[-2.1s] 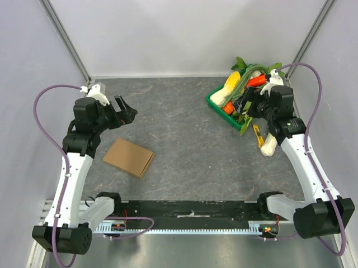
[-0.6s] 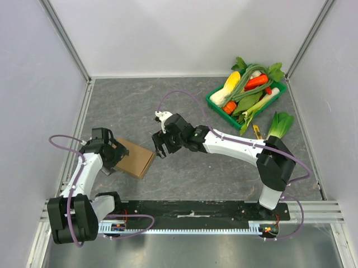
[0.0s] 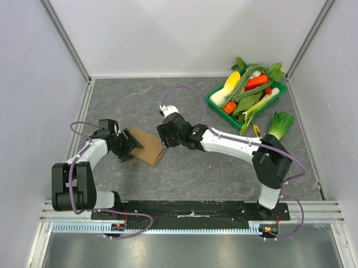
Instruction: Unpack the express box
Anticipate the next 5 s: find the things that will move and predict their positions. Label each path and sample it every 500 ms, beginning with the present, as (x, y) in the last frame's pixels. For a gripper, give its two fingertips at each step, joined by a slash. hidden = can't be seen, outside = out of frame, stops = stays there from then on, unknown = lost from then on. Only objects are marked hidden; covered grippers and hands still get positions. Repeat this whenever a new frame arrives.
brown cardboard box: (144, 146) (145, 147) (148, 151) (153, 155) (154, 154) (155, 150) (158, 144) (164, 144) (170, 147) (177, 148) (179, 148)
robot's left gripper: (133, 156)/(142, 147) (127, 155)/(139, 145) (132, 154)/(142, 145) (133, 156)/(143, 146) (137, 160)/(145, 152) (141, 156)/(144, 152) (144, 142)/(146, 139) (155, 132)/(157, 129) (164, 137)/(166, 135) (171, 141)/(173, 139) (175, 141)/(177, 140)
robot's right gripper: (162, 142)/(174, 137) (159, 142)/(166, 139) (167, 154)/(170, 152) (167, 150)/(173, 147) (164, 150)/(166, 148) (167, 147)/(167, 147) (169, 146)/(170, 146) (170, 153)/(171, 153) (182, 158)/(183, 157) (185, 156)/(187, 156) (187, 152)/(190, 153)

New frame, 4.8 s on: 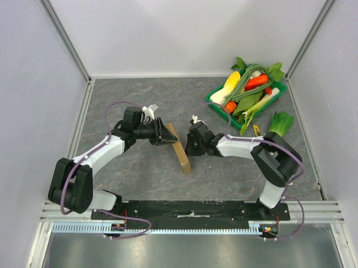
brown cardboard box: (179, 148) (179, 147) (180, 147) (180, 146) (175, 144) (160, 154) (163, 155) (163, 155) (161, 151) stops
robot's left gripper: (175, 142)/(177, 140) (175, 141)/(178, 139) (176, 140)/(179, 138) (174, 139)/(178, 136) (152, 131)/(159, 128) (139, 140)/(154, 132) (137, 152)/(152, 145) (145, 164)/(157, 157) (145, 153)/(155, 150) (147, 154)/(156, 152) (147, 150)/(157, 148)
robot's right gripper: (185, 154)/(187, 154) (187, 132)/(200, 131) (180, 151)/(194, 143) (182, 156)/(190, 152) (180, 151)/(186, 150) (172, 160)/(183, 159) (204, 146)/(219, 144) (226, 143)/(237, 142) (245, 143)/(257, 144) (253, 137)/(261, 139) (255, 132)/(264, 135)

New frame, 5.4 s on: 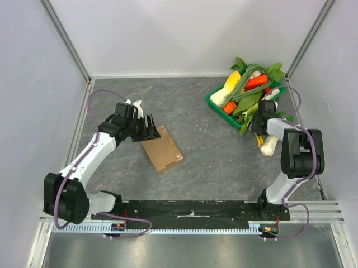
yellow utility knife: (258, 136) (252, 143) (247, 151) (223, 154) (189, 155) (180, 156) (180, 153) (179, 122) (175, 100) (174, 95) (173, 96)
robot's left gripper: (148, 138)/(160, 136) (149, 134)/(160, 132) (151, 136)/(162, 134) (162, 138)/(171, 135) (174, 142)/(182, 138) (175, 144)/(179, 142) (177, 142)/(177, 142) (174, 110)/(174, 110) (163, 87)/(163, 87) (155, 83)/(155, 83) (158, 87)/(158, 87)
robot's right gripper: (253, 130)/(261, 133) (247, 141)/(254, 144) (244, 150)/(248, 152) (222, 157)/(226, 157) (185, 155)/(189, 153) (178, 155)/(182, 153) (177, 154)/(182, 150) (179, 122)/(196, 119) (181, 103)/(193, 102) (178, 102)/(189, 99) (161, 103)/(168, 98)

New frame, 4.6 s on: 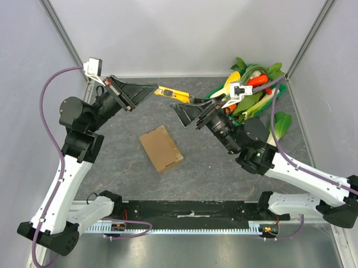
yellow utility knife: (174, 95) (172, 96) (171, 97) (175, 96) (186, 105) (192, 127) (188, 134) (186, 137) stops
robot's left gripper: (157, 84)/(157, 84) (157, 88)/(157, 88) (155, 90)/(155, 90) (157, 93)/(155, 92) (147, 116)/(158, 110) (143, 157)/(156, 149) (144, 151)/(154, 143) (146, 141)/(154, 136) (147, 125)/(154, 121) (166, 127)/(169, 127) (169, 128)/(170, 127)
robot's right gripper: (171, 102)/(182, 98) (162, 101)/(166, 98) (160, 98)/(163, 95) (162, 96)/(163, 96) (190, 98)/(191, 98) (187, 126)/(188, 125) (182, 133)/(182, 133) (180, 135)/(181, 135) (177, 131)/(178, 131) stops

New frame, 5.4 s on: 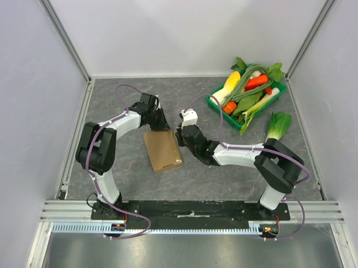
robot's right gripper: (177, 133)/(178, 133) (177, 132)/(178, 132) (176, 132)/(177, 132) (176, 133)/(176, 133) (174, 134)/(175, 134) (173, 135)/(174, 135) (173, 135)/(173, 135) (172, 136)/(173, 136) (172, 140)/(173, 139) (175, 147)/(176, 147) (180, 158)/(181, 158)

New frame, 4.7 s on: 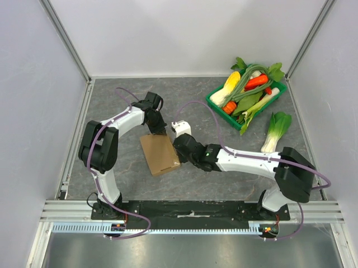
brown cardboard box: (160, 152) (161, 153) (162, 153) (162, 153) (164, 153) (169, 153) stops
yellow utility knife: hidden hidden hidden (192, 151) hidden hidden hidden hidden (188, 166) (181, 164) (168, 160)
robot's left gripper: (166, 134)/(166, 134) (166, 134)/(166, 134) (168, 134)/(168, 134) (154, 129)/(158, 128) (145, 154)/(147, 153) (144, 136)/(148, 133) (136, 160)/(139, 158) (146, 152)/(148, 151) (159, 131)/(161, 130) (142, 126)/(153, 120) (147, 151)/(155, 146)
robot's right gripper: (178, 153)/(179, 153) (181, 160)/(181, 160) (185, 157)/(186, 157) (184, 149)/(184, 148) (179, 161)/(180, 160) (181, 159)/(181, 158) (197, 134)/(198, 134) (195, 147)/(195, 146) (185, 166)/(186, 165) (174, 161)/(174, 161) (161, 157)/(162, 157)

